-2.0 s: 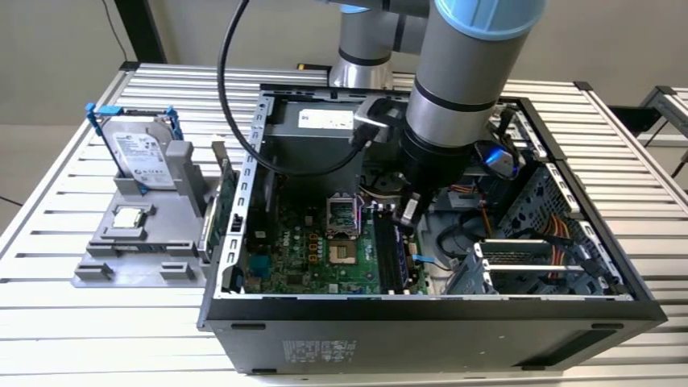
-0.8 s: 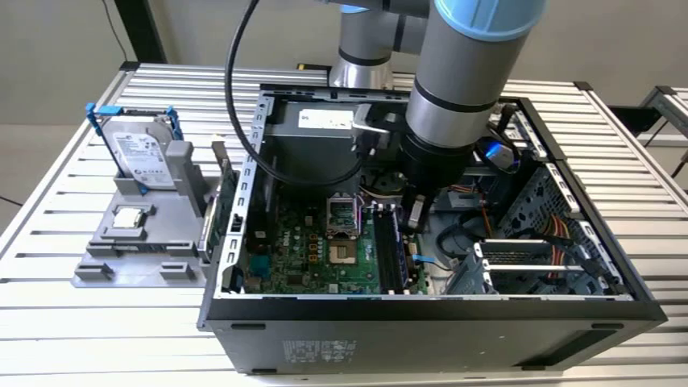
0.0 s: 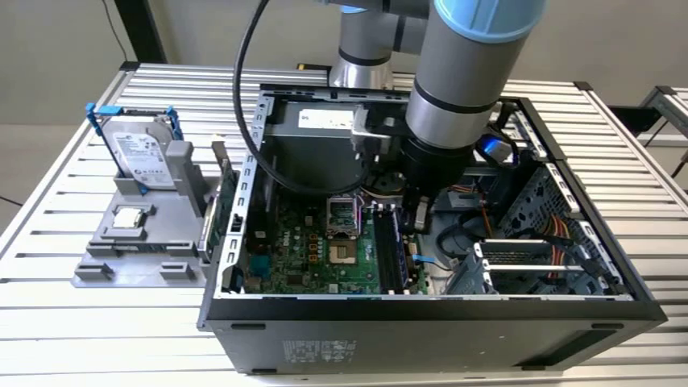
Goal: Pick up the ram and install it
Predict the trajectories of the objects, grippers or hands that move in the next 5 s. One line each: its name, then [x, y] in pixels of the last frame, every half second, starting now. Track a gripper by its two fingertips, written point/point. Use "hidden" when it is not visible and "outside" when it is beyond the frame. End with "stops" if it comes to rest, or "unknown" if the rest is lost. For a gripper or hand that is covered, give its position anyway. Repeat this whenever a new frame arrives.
gripper: [406, 230]/[406, 230] [406, 231]/[406, 231] [405, 232]/[405, 232] [405, 233]/[405, 233] [404, 234]/[404, 234] [404, 234]/[404, 234] [403, 236]/[403, 236] [403, 239]/[403, 239] stops

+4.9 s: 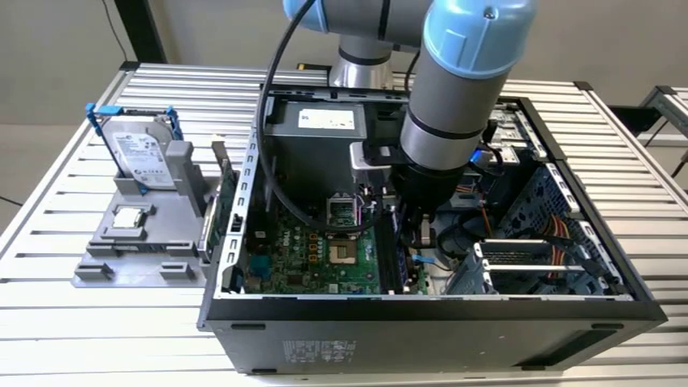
gripper: [402, 244]/[402, 244] [403, 238]/[403, 238] [406, 231]/[406, 231] [407, 228]/[407, 228] [407, 228]/[407, 228] [408, 226]/[408, 226] [408, 224]/[408, 224] [410, 221]/[410, 221] [411, 216]/[411, 216] [413, 212]/[413, 212] [415, 207]/[415, 207]

